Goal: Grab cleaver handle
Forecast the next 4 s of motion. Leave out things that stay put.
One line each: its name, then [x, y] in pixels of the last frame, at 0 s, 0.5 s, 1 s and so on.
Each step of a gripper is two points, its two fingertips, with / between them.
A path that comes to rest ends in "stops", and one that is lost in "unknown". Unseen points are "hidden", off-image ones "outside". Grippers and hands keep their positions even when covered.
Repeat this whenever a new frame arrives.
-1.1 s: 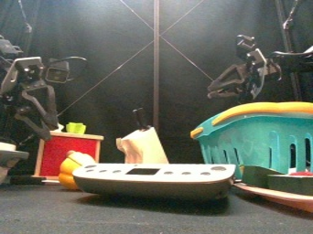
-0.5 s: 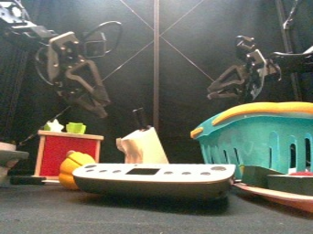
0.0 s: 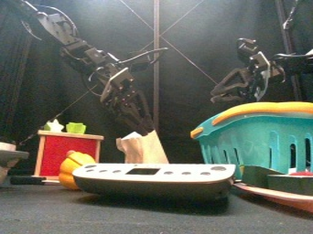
teal plastic basket: [260, 143] [260, 143] [261, 143] [267, 144] [272, 147] stops
left gripper: [154, 131]/[146, 136] [133, 123]/[126, 129] [111, 114]/[106, 121] [90, 105]/[88, 114] [84, 109]/[82, 118] [81, 113]/[80, 122] [79, 114]/[78, 123] stops
right gripper: [211, 93]/[212, 101] [198, 109]/[201, 115] [191, 128]/[196, 133] [203, 151]/[209, 154] [204, 147]/[210, 149] [206, 162]/[212, 163] [206, 171]/[213, 172] [207, 180]/[218, 181] [207, 182]/[217, 183]

